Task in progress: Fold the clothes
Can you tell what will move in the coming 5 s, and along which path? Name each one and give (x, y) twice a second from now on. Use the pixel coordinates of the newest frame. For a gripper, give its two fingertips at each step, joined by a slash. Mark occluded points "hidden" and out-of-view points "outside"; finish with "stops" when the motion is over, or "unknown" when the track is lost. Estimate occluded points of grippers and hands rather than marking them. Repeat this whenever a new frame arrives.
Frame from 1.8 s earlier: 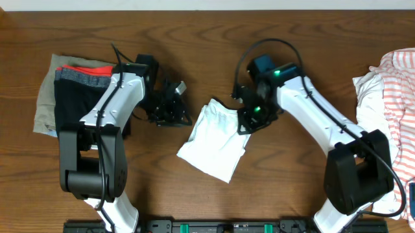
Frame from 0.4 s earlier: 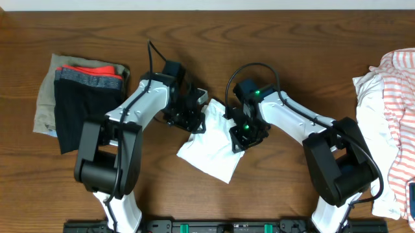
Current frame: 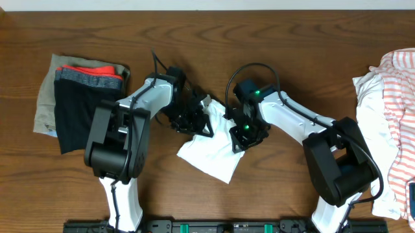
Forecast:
folded white garment: (215, 140) (215, 143) (170, 109) (123, 97) (114, 84) (91, 85) (91, 90) stops
robot's left gripper: (202, 134)/(213, 136) (206, 138)/(207, 138) (159, 105)/(160, 106) (117, 91)/(118, 91) (106, 80)/(108, 80) (74, 85)/(76, 85) (50, 90)/(67, 86) (47, 91)/(67, 81) (100, 69)/(121, 64) (121, 69)/(152, 69) (106, 64)/(144, 68)
robot's right gripper: (234, 151)/(240, 149) (236, 152)/(240, 150) (257, 122)/(262, 121) (269, 120)/(275, 119) (271, 120)/(277, 119) (271, 120)/(278, 119) (272, 123)/(279, 121) (269, 120)/(280, 117) (260, 102)/(289, 94) (272, 75)/(305, 68) (308, 83)/(349, 80)

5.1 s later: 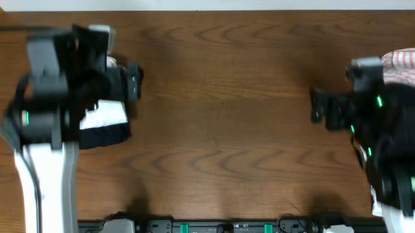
robot's left gripper: (103, 70)/(143, 75) (115, 123)/(151, 128) (116, 125)/(152, 129) (116, 125)/(152, 130) (116, 125)/(152, 130) (116, 125)/(152, 130) (116, 125)/(152, 130) (115, 125)/(151, 130) (113, 148)/(150, 155) (113, 133)/(149, 137) (112, 132)/(147, 133)
robot's right gripper: (312, 91)/(355, 88) (310, 140)/(350, 137) (309, 152)/(349, 149) (311, 165)/(350, 160) (297, 135)/(335, 126) (288, 136)/(323, 127) stops

